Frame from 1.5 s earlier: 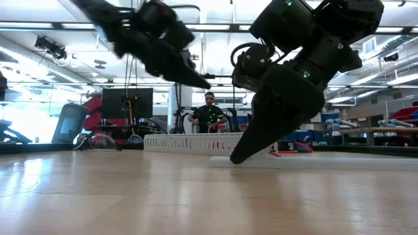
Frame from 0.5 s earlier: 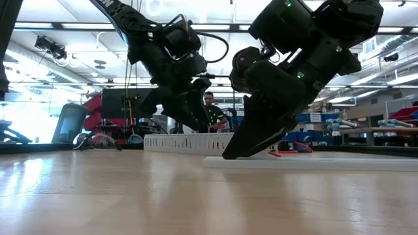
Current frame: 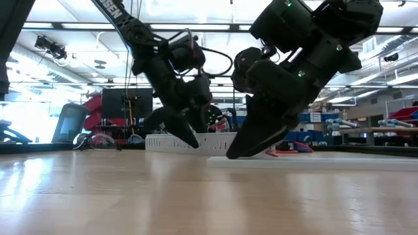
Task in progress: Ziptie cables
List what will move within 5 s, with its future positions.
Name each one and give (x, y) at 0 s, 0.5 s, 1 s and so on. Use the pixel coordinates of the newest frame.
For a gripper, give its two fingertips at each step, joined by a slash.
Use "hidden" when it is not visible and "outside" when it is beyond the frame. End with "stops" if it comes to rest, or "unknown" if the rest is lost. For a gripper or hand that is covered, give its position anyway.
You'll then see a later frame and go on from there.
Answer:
white slotted cable duct: (202, 144) (184, 140) (165, 136) (158, 140) (150, 144) stops
robot's left gripper: (207, 139)/(197, 147) (197, 144)/(196, 145) (186, 137)/(186, 138) (165, 141)/(165, 140) (180, 140)/(179, 139) (198, 134)/(197, 131) (244, 98)/(247, 93) (233, 80)/(236, 76) (199, 88)/(198, 80) (202, 81)/(202, 74) (202, 81)/(202, 72)
robot's right gripper: (236, 164)/(240, 166) (269, 143)/(270, 145) (284, 139)/(283, 140) (288, 144)/(285, 142) (291, 135)/(288, 135) (291, 132)/(287, 132) (289, 131)/(287, 132) (295, 135)/(292, 136) (270, 115)/(270, 120) (255, 122)/(256, 127) (251, 139)/(251, 141)

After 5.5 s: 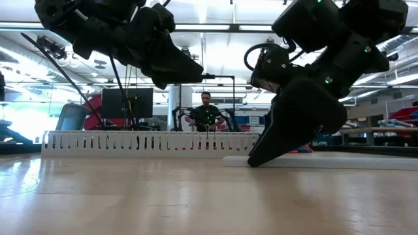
robot's left gripper: (203, 79)/(202, 71) (203, 78)/(203, 69) (204, 76)/(204, 67) (204, 84)/(204, 79) (229, 111)/(230, 108) (240, 97)/(243, 94) (236, 108)/(237, 104) (235, 107)/(239, 102) (233, 112)/(237, 105) (235, 132)/(239, 130) (243, 128)/(248, 127)
robot's right gripper: (256, 171)/(254, 166) (259, 173)/(257, 169) (259, 171)/(256, 168) (260, 163)/(257, 160) stops

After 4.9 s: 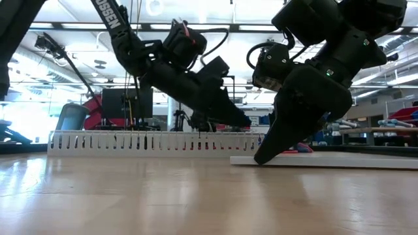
white slotted cable duct: (156, 144) (156, 144) (157, 144) (157, 144) (157, 144) (153, 144) (149, 144) stops
long white duct cover: (325, 162) (325, 162) (325, 162) (325, 162) (325, 162) (328, 159) (330, 146) (330, 138) stops
robot's left gripper: (244, 126)/(249, 124) (237, 146)/(242, 147) (244, 140)/(250, 141) (251, 141)/(257, 142) (251, 143)/(256, 143) (247, 147)/(251, 148) (238, 150)/(239, 150) (234, 158)/(230, 157) (235, 159)/(230, 157) (238, 155)/(234, 154) (239, 154)/(236, 152)
robot's right gripper: (260, 161)/(258, 162) (261, 161)/(259, 162) (261, 161)/(259, 162) (261, 162)/(259, 162) (262, 163)/(260, 163) (266, 163)/(263, 163) (266, 137)/(264, 140) (258, 124)/(259, 127) (255, 124)/(256, 128) (258, 126)/(258, 131) (261, 138)/(261, 142)

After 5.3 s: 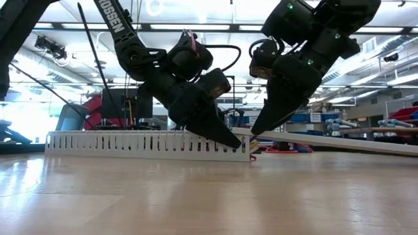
robot's left gripper: (240, 154)/(236, 152) (237, 155)/(234, 153) (231, 149)/(225, 147) (229, 150)/(223, 148) (229, 149)/(222, 146) (231, 146)/(225, 143) stops
robot's right gripper: (260, 138)/(259, 142) (261, 139)/(260, 142) (261, 139)/(261, 143) (261, 139)/(261, 143) (261, 139)/(261, 143) (261, 139)/(261, 143) (258, 137)/(259, 141) (253, 133)/(253, 139) (251, 128)/(251, 134) (253, 109)/(254, 118) (258, 118)/(258, 118)

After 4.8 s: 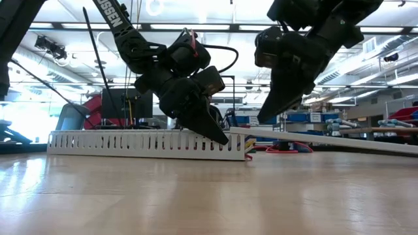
long white duct cover: (325, 140) (326, 140) (323, 140) (323, 140) (323, 140) (323, 140) (323, 140) (319, 136) (317, 134) stops
robot's left gripper: (229, 148)/(225, 144) (231, 147)/(226, 143) (231, 146)/(227, 143) (230, 148)/(226, 143) (227, 138)/(220, 132) (220, 143)/(212, 138) (221, 141)/(213, 136) (220, 141)/(214, 137) (219, 142)/(213, 138) (211, 152)/(203, 149) (211, 148)/(203, 143)
robot's right gripper: (260, 118)/(260, 118) (251, 116)/(251, 116) (245, 130)/(245, 130) (247, 132)/(247, 132) (248, 133)/(248, 133) (249, 134)/(249, 134) (249, 134)/(249, 134) (240, 135)/(240, 135) (231, 135)/(231, 135) stops

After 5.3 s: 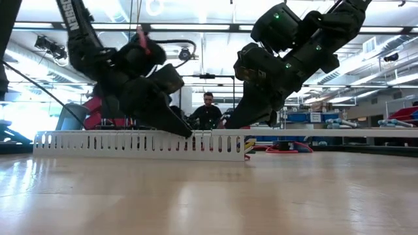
white slotted cable duct: (140, 145) (140, 145) (138, 145) (137, 144) (137, 144) (136, 144) (135, 145) (133, 145) (130, 145) stops
robot's left gripper: (199, 140)/(191, 134) (203, 140)/(196, 134) (207, 143)/(200, 139) (207, 142)/(201, 139) (207, 142)/(201, 138) (206, 142)/(201, 138) (206, 144)/(200, 139) (198, 143)/(189, 137) (185, 144)/(176, 137) (193, 143)/(183, 137) (192, 143)/(185, 139)
robot's right gripper: (233, 136)/(233, 136) (232, 136)/(232, 136) (232, 135)/(232, 135) (223, 128)/(223, 128) (220, 110)/(220, 110) (229, 133)/(229, 133) (227, 133)/(227, 133) (228, 134)/(228, 134) (228, 134)/(228, 134) (228, 134)/(228, 134) (220, 126)/(220, 126)

